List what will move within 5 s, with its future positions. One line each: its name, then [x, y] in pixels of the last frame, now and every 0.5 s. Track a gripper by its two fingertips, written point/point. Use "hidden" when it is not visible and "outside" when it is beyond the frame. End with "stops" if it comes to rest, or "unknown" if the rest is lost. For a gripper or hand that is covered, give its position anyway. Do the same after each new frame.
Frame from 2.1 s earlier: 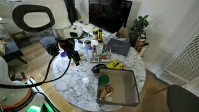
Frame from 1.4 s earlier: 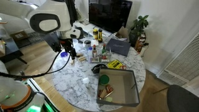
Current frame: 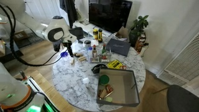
gripper: [73, 57]/[70, 51] [76, 58]/[73, 53] [79, 60]/[76, 55] [82, 61]/[79, 56] [83, 61]/[81, 58] [83, 61]/[82, 58] [83, 61]/[82, 58] [84, 61]/[82, 58] stops

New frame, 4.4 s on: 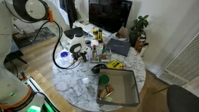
wooden block: [83, 59] [83, 59] [83, 59] [82, 58] [81, 58] [78, 52] [76, 49] [75, 43] [74, 42] [74, 44] [75, 47]
gripper: [85, 62]/[84, 59] [85, 62]/[84, 59] [85, 62]/[84, 60] [84, 63]/[83, 61] [80, 59]/[79, 58] [76, 51]/[75, 50] [76, 51]/[74, 50] [75, 46]/[73, 46] [73, 43]/[71, 43] [73, 42]/[71, 43] [74, 41]/[70, 41]

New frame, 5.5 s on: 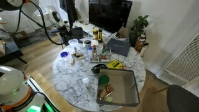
wooden block: [72, 61] [72, 61] [72, 61] [72, 61] [72, 61] [72, 61] [72, 61] [72, 61] [71, 56] [69, 43] [69, 41]
gripper: [73, 39]/[67, 40] [71, 45]/[65, 46] [72, 51]/[65, 52] [72, 52]/[65, 53] [72, 58]/[65, 59] [75, 58]/[68, 59] [76, 59]/[70, 60] [75, 60]/[72, 60] [73, 55]/[71, 55] [70, 39]/[68, 39] [69, 36]/[67, 36]

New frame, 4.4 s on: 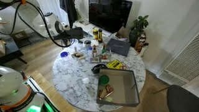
wooden block: [69, 43] [69, 41] [70, 40] [72, 42] [74, 44] [74, 47] [75, 49] [75, 49] hidden hidden hidden
gripper: [70, 41]/[68, 41] [69, 35]/[67, 36] [72, 39]/[70, 39] [74, 39]/[71, 39] [75, 40]/[73, 40] [76, 40]/[72, 41] [77, 38]/[70, 40] [77, 43]/[70, 42] [79, 51]/[73, 48] [79, 53]/[73, 50] [80, 55]/[75, 52]

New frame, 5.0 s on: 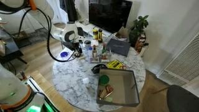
wooden block: [81, 58] [81, 58] [81, 58] [81, 56] [80, 55] [79, 53] [75, 47] [71, 42] [71, 40] [73, 40] [74, 41]
gripper: [80, 55]/[75, 52] [82, 57]/[78, 54] [85, 59]/[81, 55] [85, 60]/[82, 56] [84, 58]/[83, 57] [82, 51]/[80, 50] [80, 41]/[78, 40] [74, 39]/[72, 39] [74, 39]/[73, 38] [76, 38]/[74, 38] [78, 39]/[74, 37]

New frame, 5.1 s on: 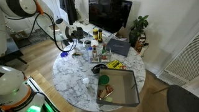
wooden block: [74, 41] [75, 48] [75, 49] [75, 49] hidden hidden hidden hidden [75, 49] stops
gripper: [78, 39]/[74, 37] [78, 39]/[72, 37] [72, 47]/[67, 44] [71, 51]/[65, 48] [74, 54]/[68, 51] [75, 54]/[70, 51] [76, 53]/[72, 52] [75, 54]/[72, 52] [74, 56]/[72, 54] [74, 55]/[71, 53] [73, 54]/[70, 52]

